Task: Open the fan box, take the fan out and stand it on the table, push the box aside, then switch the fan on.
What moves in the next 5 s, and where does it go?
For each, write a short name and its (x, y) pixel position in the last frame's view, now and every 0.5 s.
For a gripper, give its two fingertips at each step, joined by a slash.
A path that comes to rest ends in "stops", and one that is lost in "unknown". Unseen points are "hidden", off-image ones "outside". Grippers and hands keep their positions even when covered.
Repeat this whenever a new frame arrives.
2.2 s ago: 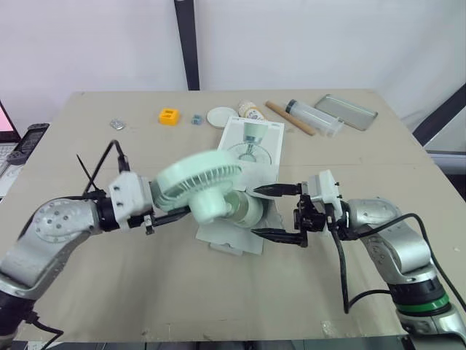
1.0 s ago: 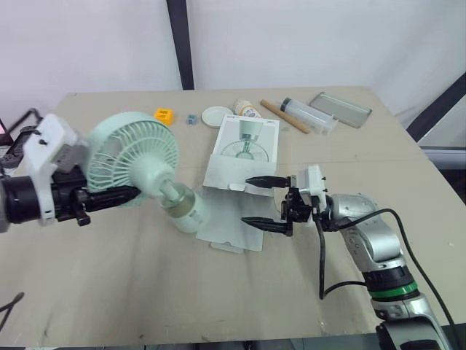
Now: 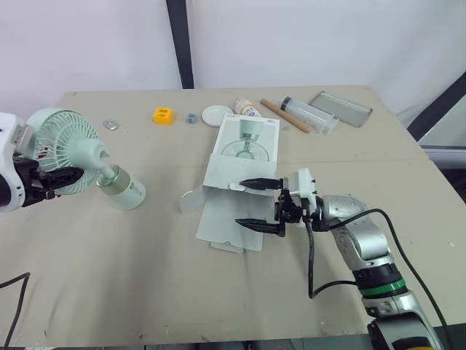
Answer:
left gripper: (74, 154)/(84, 171) (77, 151)/(94, 171) (74, 147)/(97, 169) (53, 146)/(91, 163) (38, 161)/(80, 170) (52, 183)/(90, 190) (78, 206)/(111, 214) (135, 217)/(159, 239) (194, 224)/(207, 260) (201, 219)/(213, 256) (205, 218)/(218, 254)
right gripper: (239, 183)/(234, 220) (240, 186)/(234, 224) (240, 187)/(235, 225) (241, 189)/(236, 226) (242, 190)/(237, 227) (242, 190)/(238, 228) (242, 190)/(239, 227) (253, 189)/(243, 222) (272, 188)/(249, 214) (271, 192)/(245, 209) (268, 187)/(261, 192)

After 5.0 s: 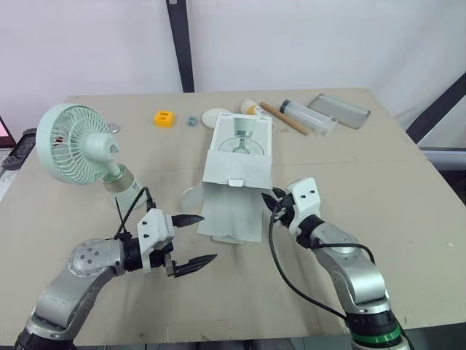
white cardboard fan box: (237, 172) (233, 188) (282, 199) (364, 213) (400, 218) (382, 206) (370, 199) (368, 198) (366, 198) (365, 198) (370, 201)
bottle with yellow label: (258, 116) (265, 116) (265, 118) (254, 122) (253, 123) (251, 122) (250, 122) (250, 122) (249, 122) (248, 123) (252, 122)
left gripper: (205, 218)/(218, 254) (208, 217)/(221, 254) (210, 219)/(223, 257) (220, 227)/(230, 267) (229, 231)/(239, 274) (229, 229)/(239, 272) (230, 229)/(240, 272) (231, 231)/(241, 273) (232, 230)/(241, 272) (232, 229)/(242, 271) (221, 215)/(235, 253)
right gripper: (268, 187)/(261, 192) (278, 195)/(275, 196) (331, 212)/(327, 213) (405, 232)/(402, 234) (432, 241)/(430, 244) (416, 225)/(413, 227) (409, 214)/(402, 218) (414, 212)/(400, 220) (426, 197)/(406, 210) (440, 177)/(415, 198) (348, 170)/(333, 198)

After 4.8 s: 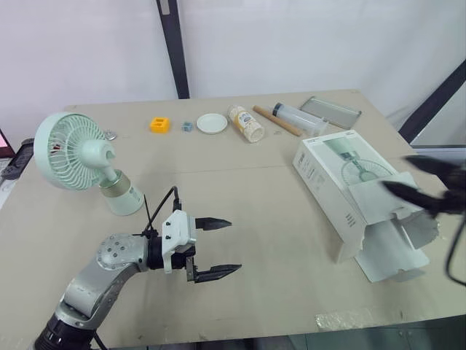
mint green desk fan: (85, 160) (92, 152) (92, 152) (92, 152) (92, 152) (92, 152) (89, 152) (111, 148) (132, 143) (154, 139) (188, 152)
white cardboard fan box: (364, 198) (379, 204) (375, 203) (375, 203) (375, 203) (375, 203) (375, 203) (375, 203) (375, 203) (375, 203) (369, 199)
bottle with yellow label: (247, 123) (259, 120) (256, 120) (256, 120) (256, 120) (256, 120) (256, 120) (256, 120) (256, 120) (256, 120) (250, 118)
left gripper: (232, 224)/(242, 265) (204, 203)/(224, 233) (160, 195)/(190, 209) (90, 200)/(127, 204) (58, 186)/(96, 188) (49, 169)/(90, 172) (64, 163)/(100, 166) (87, 158)/(119, 162) (110, 153)/(138, 158) (133, 147)/(157, 154) (167, 158)/(189, 166)
right gripper: (403, 157)/(381, 182) (267, 188)/(261, 222) (244, 195)/(235, 231) (240, 186)/(232, 222) (237, 180)/(228, 217) (240, 183)/(230, 218) (242, 184)/(232, 219) (238, 179)/(227, 214) (235, 174)/(222, 208) (232, 168)/(217, 202) (224, 166)/(206, 190)

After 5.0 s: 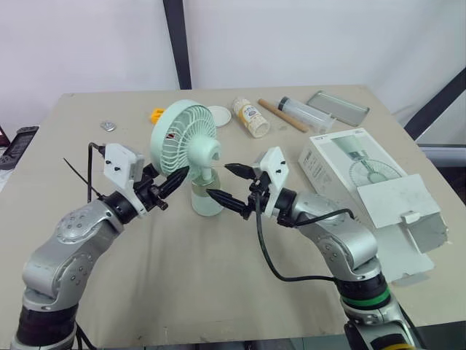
mint green desk fan: (188, 152) (192, 153) (196, 154) (202, 155) (203, 155) (203, 156) (203, 156) (204, 163) (211, 193) (213, 208) (212, 212)
left gripper: (167, 158)/(189, 166) (171, 159)/(193, 167) (175, 160)/(197, 168) (180, 161)/(203, 169) (181, 161)/(204, 170) (177, 161)/(201, 174) (171, 162)/(196, 179) (166, 168)/(191, 190) (164, 200)/(184, 225) (178, 223)/(188, 239) (200, 237)/(201, 240)
right gripper: (224, 166)/(206, 190) (222, 168)/(209, 185) (219, 171)/(213, 179) (221, 169)/(209, 181) (220, 170)/(211, 178) (219, 171)/(212, 178) (220, 171)/(212, 178) (220, 176)/(214, 184) (223, 200)/(219, 213) (224, 212)/(220, 227) (223, 217)/(220, 230)

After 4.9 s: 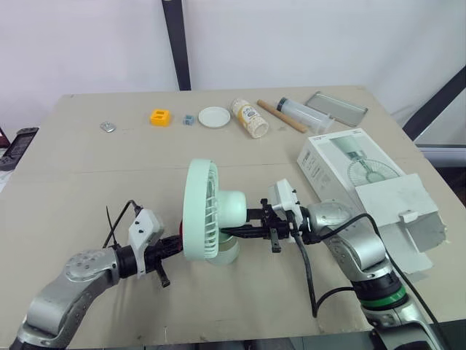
mint green desk fan: (212, 212) (212, 212) (212, 212) (212, 212) (212, 212) (212, 212) (214, 205) (216, 198) (222, 164) (218, 157) (219, 156)
left gripper: (197, 238)/(198, 241) (207, 235)/(209, 238) (207, 237)/(209, 239) (206, 237)/(207, 240) (206, 238)/(207, 241) (205, 238)/(207, 241) (194, 242)/(196, 245) (184, 246)/(184, 249) (186, 240)/(187, 243) stops
right gripper: (223, 217)/(220, 230) (223, 217)/(220, 230) (223, 217)/(220, 230) (223, 217)/(220, 231) (223, 217)/(220, 231) (224, 217)/(221, 231) (225, 211)/(222, 224) (226, 204)/(223, 217) (231, 173)/(228, 184) (226, 164)/(224, 175) (228, 155)/(226, 179)

